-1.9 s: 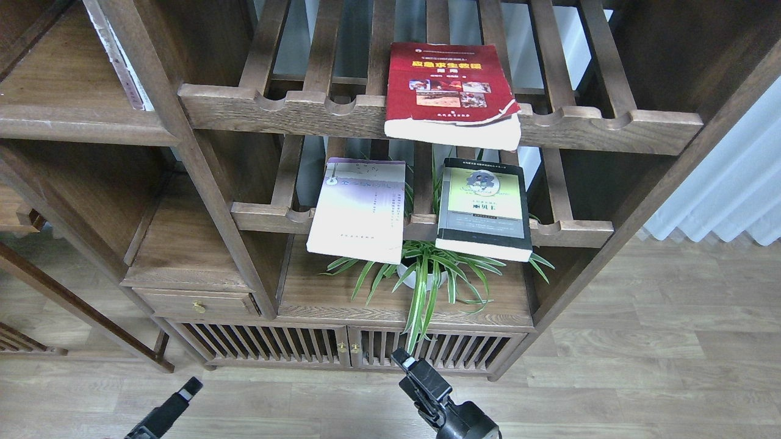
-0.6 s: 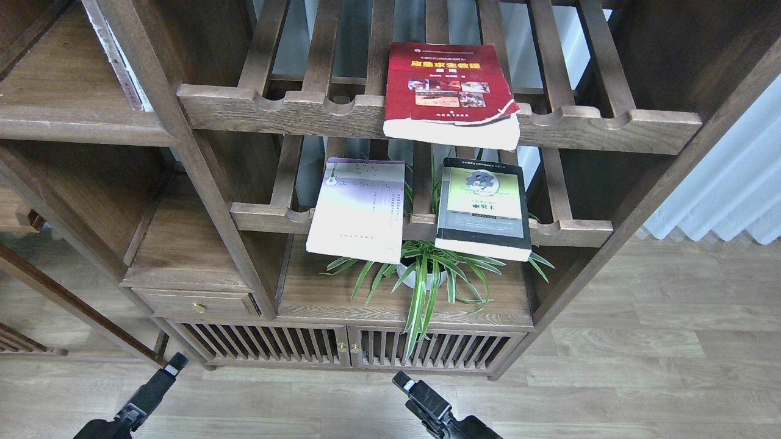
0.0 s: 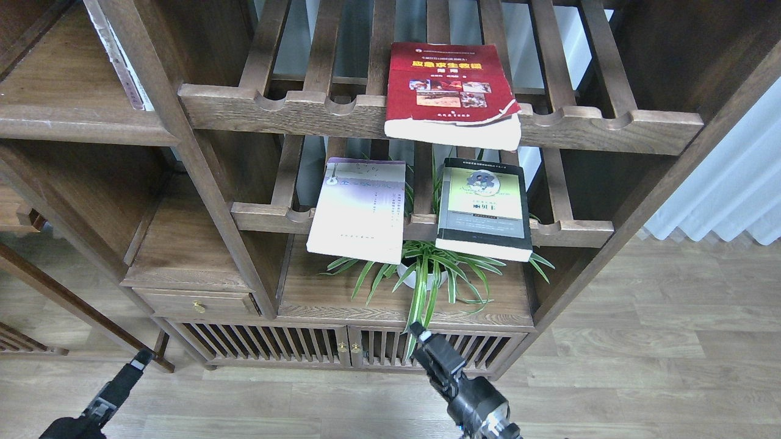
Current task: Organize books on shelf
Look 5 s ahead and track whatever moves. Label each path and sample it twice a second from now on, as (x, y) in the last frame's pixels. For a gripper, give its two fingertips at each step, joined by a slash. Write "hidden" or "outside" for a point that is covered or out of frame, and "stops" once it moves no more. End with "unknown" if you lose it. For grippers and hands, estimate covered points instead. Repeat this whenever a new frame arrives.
green and black book: (483, 209) (483, 209) (483, 209) (483, 209) (483, 209) (483, 209) (481, 211) (470, 234) (444, 291) (405, 338) (374, 360)
left gripper: (144, 350)/(150, 356) (127, 343)/(133, 349) (113, 336)/(120, 341) (101, 329)/(108, 334) (92, 323)/(99, 328) (85, 315)/(92, 321) (82, 310)/(89, 315) (98, 311)/(105, 316) (143, 325)/(150, 331) (187, 332)/(193, 338) (228, 336)/(231, 352)
right gripper: (414, 326)/(416, 354) (423, 298)/(421, 328) (441, 268)/(436, 299) (463, 237)/(457, 270) (479, 216)/(474, 251) (481, 214)/(479, 243) (476, 223)/(475, 246) (465, 248)/(465, 270) (440, 310)/(442, 331) (404, 357)/(409, 377) (376, 382)/(383, 399)

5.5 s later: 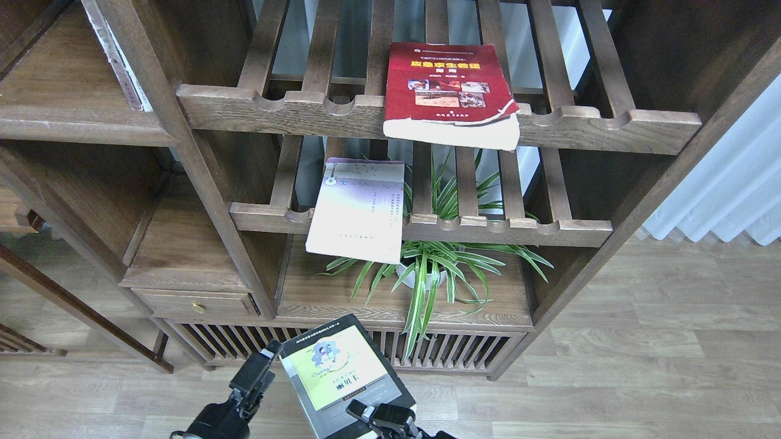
green and black book: (345, 379) (339, 387) (334, 394) (289, 383) (206, 354) (89, 269) (25, 130) (7, 49) (22, 6) (51, 13) (73, 30)
left gripper: (273, 343)/(272, 371) (298, 354)/(292, 379) (303, 364)/(298, 379) (257, 349)/(254, 361) (169, 317)/(169, 329) (55, 255)/(57, 266) outside outside outside outside outside
right gripper: (350, 406)/(358, 421) (345, 416)/(352, 429) (340, 428)/(347, 436) (343, 427)/(348, 437) (349, 419)/(353, 436) (353, 415)/(357, 435) (355, 416)/(358, 436) stops

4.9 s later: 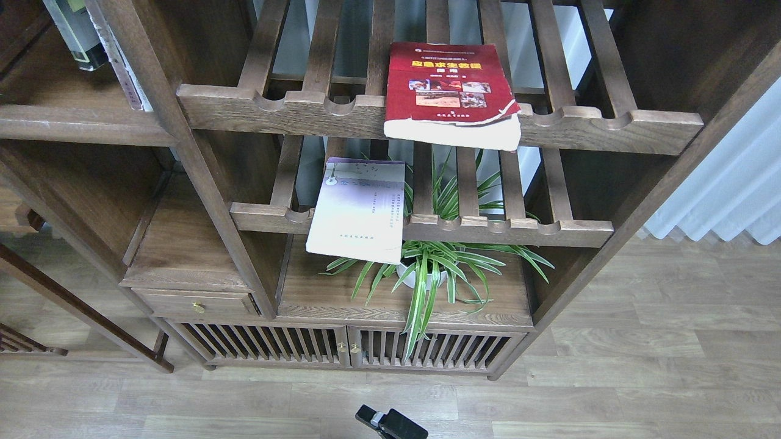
green and black book: (73, 18) (71, 38) stops
left gripper: outside outside outside outside (32, 210)/(39, 228) (40, 244)/(45, 262) (51, 288)/(54, 304) (40, 289)/(43, 304) (33, 289)/(36, 304) stops
right gripper: (359, 412)/(361, 435) (360, 408)/(364, 435) (364, 401)/(368, 433) (380, 379)/(382, 413) (384, 360)/(387, 392) (379, 312)/(381, 342) (371, 256)/(372, 285) (373, 242)/(374, 272) (377, 232)/(379, 265) (369, 234)/(375, 263) (361, 231)/(370, 253)

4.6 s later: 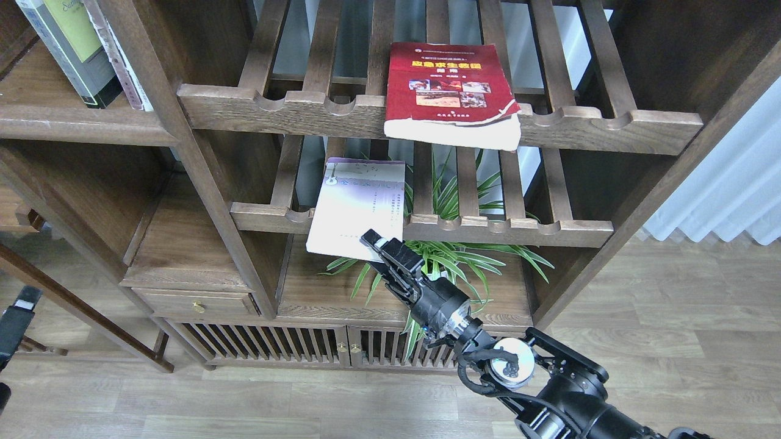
pale lavender book: (359, 209) (359, 209) (343, 219) (317, 327) (300, 351) (293, 365) (295, 365) (292, 368) (273, 370) (226, 349) (81, 256)
left gripper: (31, 289)/(33, 304) (28, 285)/(32, 300) (35, 288)/(38, 302) (102, 333)/(104, 368) (177, 348)/(178, 384) (233, 341)/(233, 375) (266, 332)/(260, 361) (266, 339)/(260, 356) (239, 342)/(234, 356) (218, 333)/(215, 348) outside
right gripper: (365, 235)/(372, 262) (360, 229)/(369, 250) (347, 251)/(358, 267) (326, 367)/(335, 377) (312, 393)/(322, 401) (306, 407)/(315, 415) (307, 409)/(316, 418) (308, 411)/(316, 420) (308, 414)/(316, 425) stops

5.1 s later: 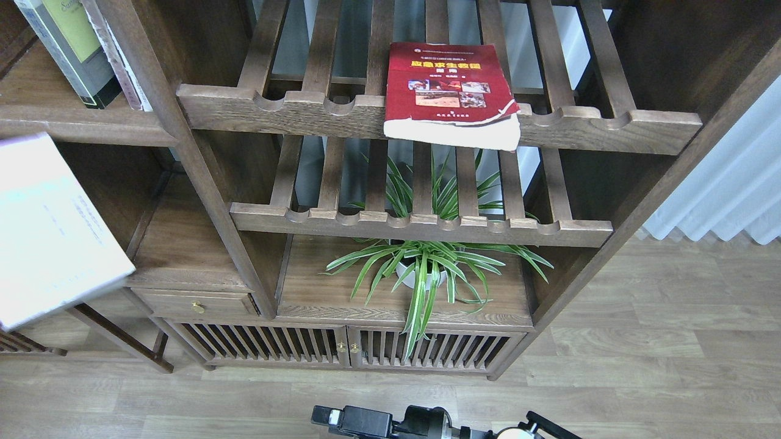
pale lavender book: (44, 232) (3, 122) (5, 48) (8, 8) (17, 4) (31, 14) (46, 24) hidden hidden hidden hidden
left gripper: outside outside outside outside outside outside outside outside (28, 114)/(31, 128) (60, 173)/(62, 187) (69, 194)/(70, 208)
right gripper: (314, 413)/(322, 428) (314, 417)/(322, 431) (315, 419)/(323, 432) (314, 419)/(323, 433) (316, 417)/(325, 432) (316, 417)/(325, 432) (327, 388)/(334, 404) (348, 318)/(352, 337) (364, 252)/(360, 272) (388, 191)/(382, 220) (439, 107)/(438, 157)

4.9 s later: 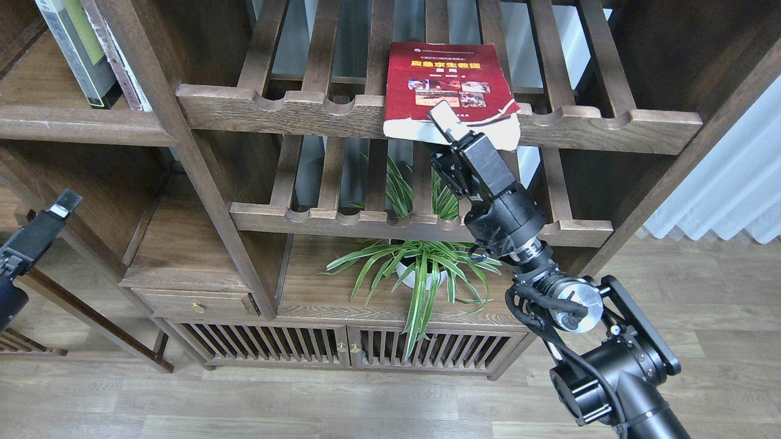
red book: (450, 94) (450, 94) (454, 90) (455, 92) (452, 97) (439, 122) (414, 206) (388, 290) (348, 328) (338, 339) (333, 342)
left gripper: (70, 194)/(71, 209) (68, 193)/(70, 207) (67, 196)/(68, 211) (67, 198)/(68, 212) (71, 204)/(72, 220) (100, 228)/(102, 251) (170, 258)/(172, 282) (240, 287)/(243, 313) (280, 304)/(279, 335) (308, 313)/(300, 341) (300, 326)/(295, 343)
right gripper: (437, 107)/(436, 159) (446, 105)/(443, 153) (460, 95)/(454, 144) (458, 107)/(455, 146) (455, 124)/(456, 160) (440, 189)/(443, 217) (414, 262)/(420, 285) (387, 334)/(398, 352) (352, 373)/(363, 387) (343, 385)/(354, 398) (340, 381)/(351, 394)

